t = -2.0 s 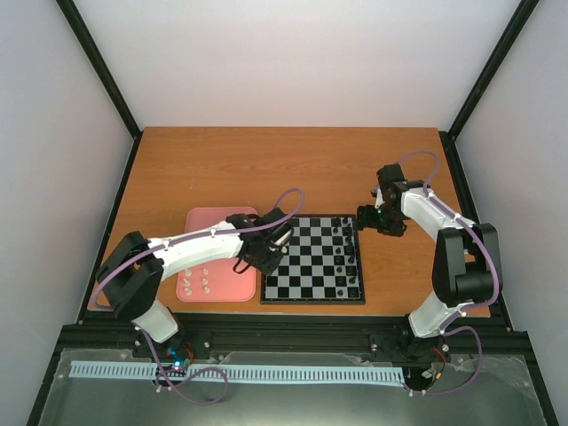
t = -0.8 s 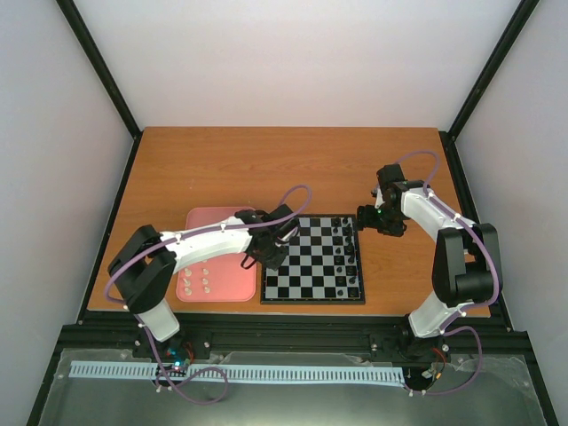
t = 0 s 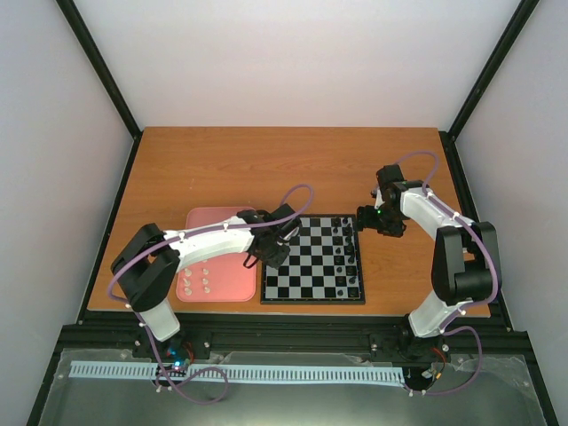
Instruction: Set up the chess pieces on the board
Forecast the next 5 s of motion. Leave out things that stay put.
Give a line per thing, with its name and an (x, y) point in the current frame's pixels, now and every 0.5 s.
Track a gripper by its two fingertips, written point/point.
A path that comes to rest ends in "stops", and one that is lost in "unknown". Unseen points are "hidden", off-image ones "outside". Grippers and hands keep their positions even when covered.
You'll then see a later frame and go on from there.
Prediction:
robot's left gripper: (271, 255)/(276, 259) (269, 253)/(279, 259) (259, 240)/(278, 250) (199, 253)/(217, 250) (200, 261)/(213, 258) (201, 260)/(213, 258) (203, 259)/(206, 258) (216, 234)/(218, 234) (281, 244)/(283, 244) (284, 254)/(285, 254) (284, 257)/(285, 257)

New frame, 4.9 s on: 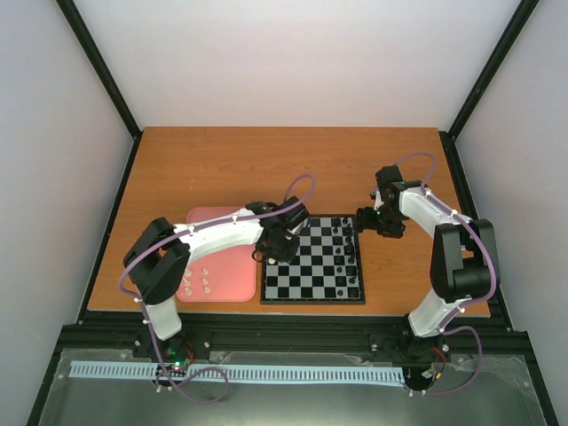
robot's left gripper: (284, 256)/(285, 257) (284, 258)/(285, 259) (282, 258)/(285, 259) (281, 257)/(285, 259) (281, 258)/(286, 260) (279, 256)/(286, 259) (281, 250)/(289, 254) (270, 226)/(285, 230) (180, 268)/(199, 260) (182, 270)/(195, 262) (184, 274)/(196, 267)

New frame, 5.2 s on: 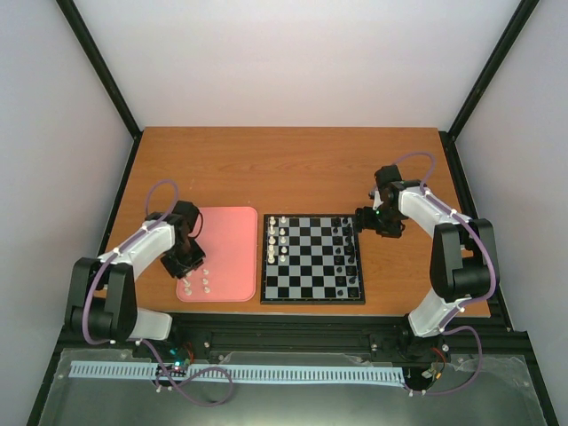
white chess bishop: (187, 272) (189, 265) hidden hidden hidden hidden hidden hidden hidden hidden (271, 271)
robot's left gripper: (185, 275)/(194, 269) (188, 265)/(189, 265) (242, 235)/(244, 234) (264, 263)/(266, 264) (268, 272)/(269, 273) (271, 269)/(274, 270) (269, 270)/(273, 271) (268, 270)/(274, 272) (266, 262)/(280, 268) (215, 259)/(233, 257) (193, 272)/(207, 267)

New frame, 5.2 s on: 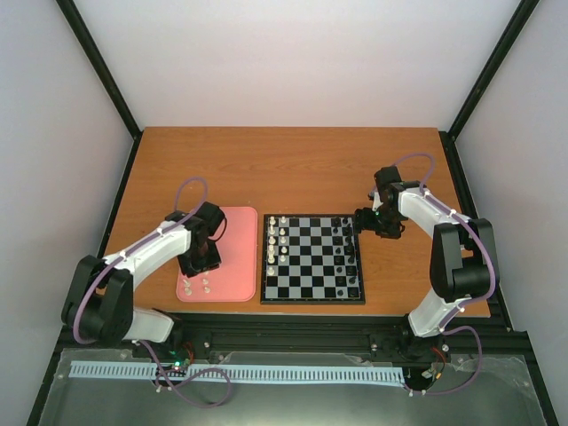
white chess pawn: (205, 271) (205, 271) (205, 271) hidden hidden hidden hidden hidden hidden (283, 271) (283, 271)
robot's left gripper: (197, 273)/(209, 268) (201, 272)/(211, 269) (205, 270)/(206, 270) (245, 228)/(247, 228) (289, 265)/(291, 266) (286, 268)/(287, 269) (284, 270)/(285, 270) (283, 270)/(286, 271) (280, 271)/(286, 273) (284, 257)/(294, 262) (194, 260)/(210, 254)

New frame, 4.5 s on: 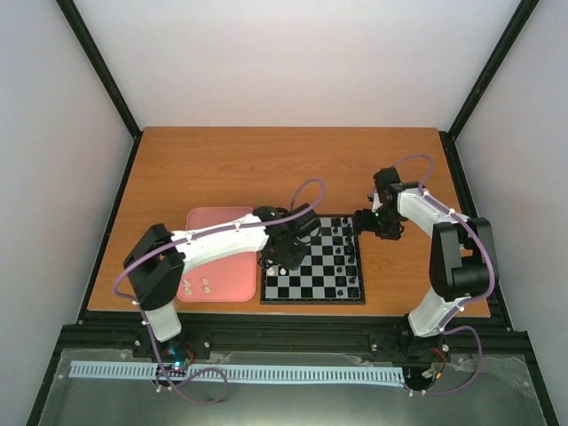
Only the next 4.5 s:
robot's left gripper: (284, 258)/(294, 262) (195, 259)/(211, 253) (176, 281)/(188, 272) (183, 286)/(192, 279) (186, 283)/(190, 279) (185, 253)/(186, 252) (251, 251)/(253, 251) (266, 275)/(267, 275) (268, 283)/(270, 283) (272, 281)/(274, 281)

